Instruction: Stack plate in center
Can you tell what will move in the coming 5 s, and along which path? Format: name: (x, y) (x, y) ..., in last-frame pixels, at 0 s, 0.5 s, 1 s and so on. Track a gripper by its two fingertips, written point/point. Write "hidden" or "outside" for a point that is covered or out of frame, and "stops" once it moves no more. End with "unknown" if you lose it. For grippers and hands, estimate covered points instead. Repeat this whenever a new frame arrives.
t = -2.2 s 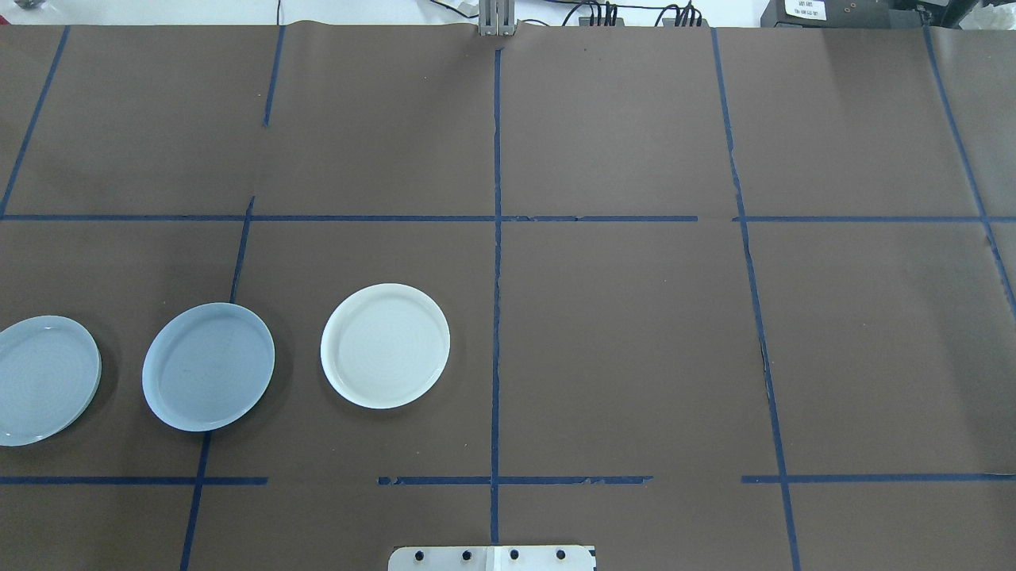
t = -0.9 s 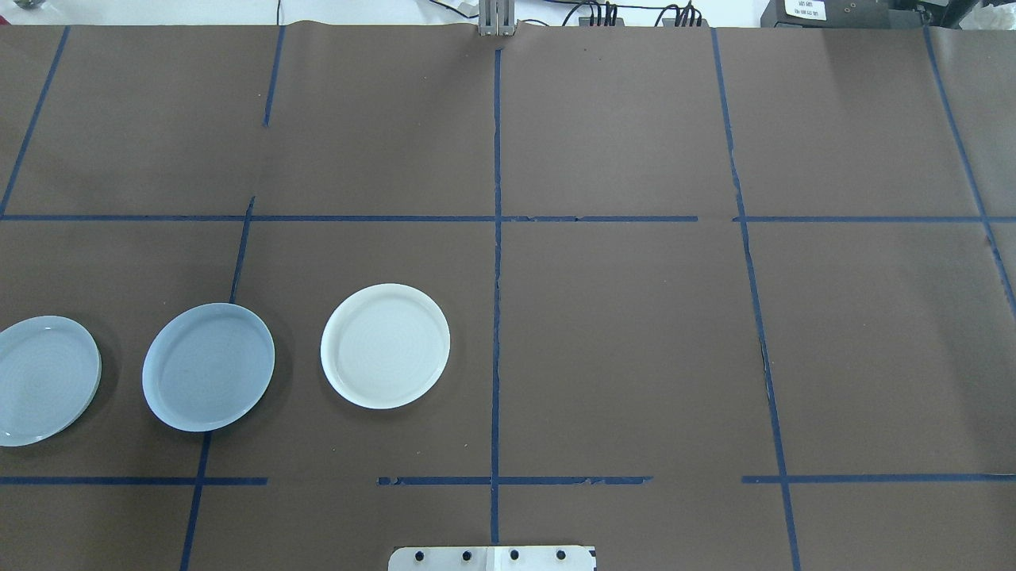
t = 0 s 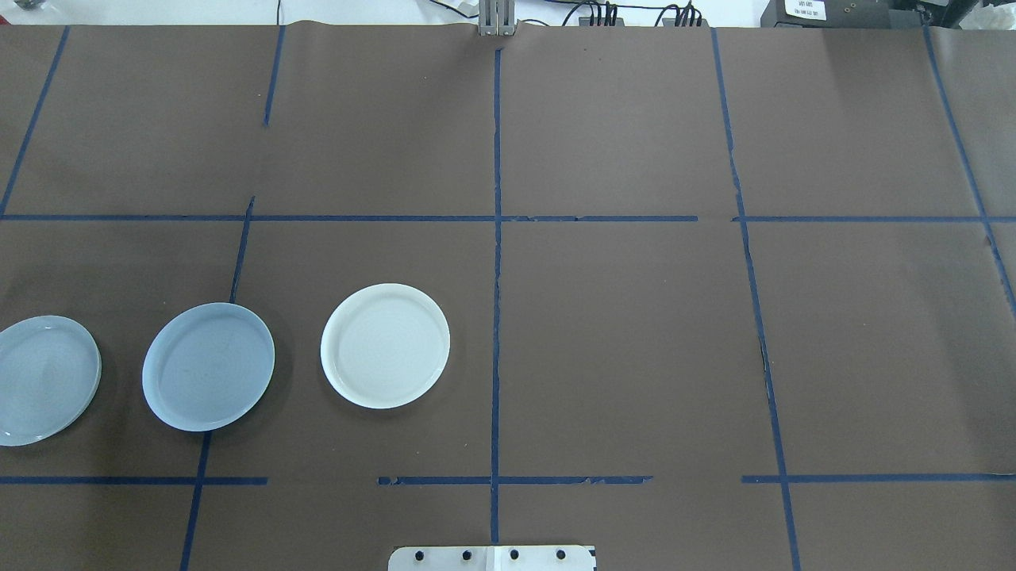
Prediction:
light blue plate: (33, 381) (33, 381) (33, 381) (46, 377) (42, 362) (33, 337) (87, 318) (152, 338) (190, 349) (196, 358) (206, 366)
gripper: outside outside (10, 357)/(0, 363) (4, 355)/(0, 359) (3, 357)/(0, 360) outside (29, 314)/(23, 318) (95, 339)/(88, 343) (133, 353)/(126, 356) (139, 360)/(131, 363) (165, 350)/(129, 361)

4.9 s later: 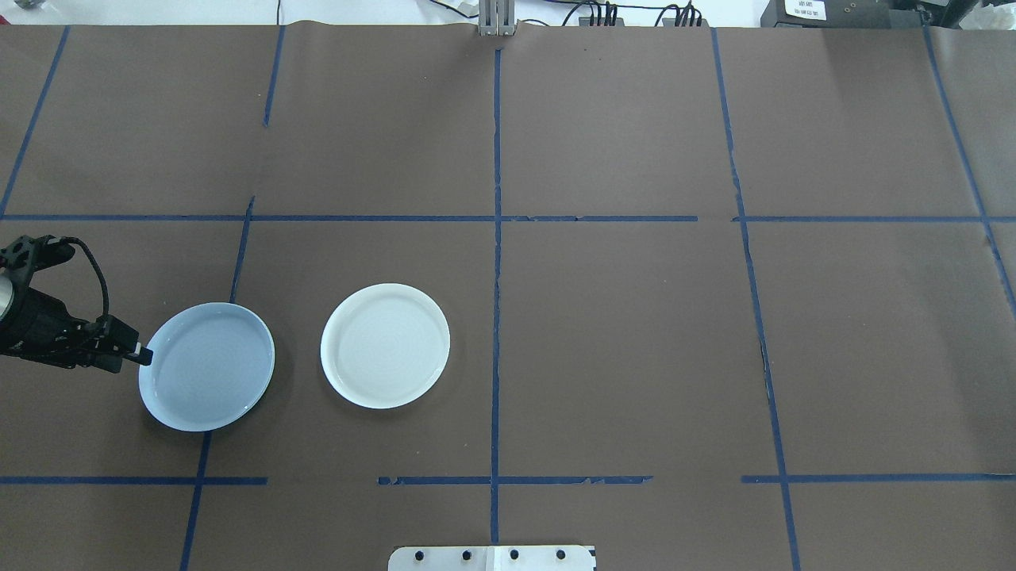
white plate: (384, 346) (384, 346) (384, 346) (384, 346) (384, 346) (397, 360) (394, 356) (318, 349) (226, 358) (190, 356) (178, 351)
gripper: (152, 357)/(122, 365) (198, 330)/(146, 350) (292, 328)/(233, 356) (359, 357)/(302, 389) (362, 369)/(321, 390) (347, 383)/(338, 390) (335, 378)/(330, 383) (250, 362)/(244, 367) (159, 360)/(151, 364) (125, 353)/(118, 358) (116, 347)/(110, 352)

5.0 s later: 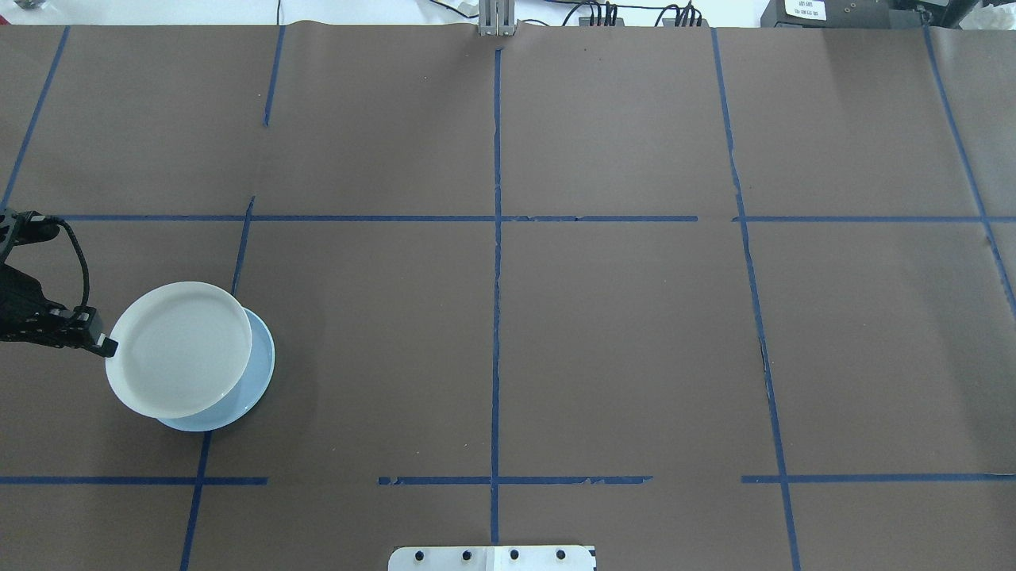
white plate: (178, 351) (183, 346) (186, 344) (187, 347) (191, 354) (200, 362) stops
gripper: (116, 347)/(110, 352) (123, 344)/(116, 349) (125, 343)/(119, 347) (126, 345)/(120, 350) (128, 350)/(122, 355) (136, 350)/(114, 355) (116, 335)/(76, 341) (72, 314)/(30, 319) outside outside outside

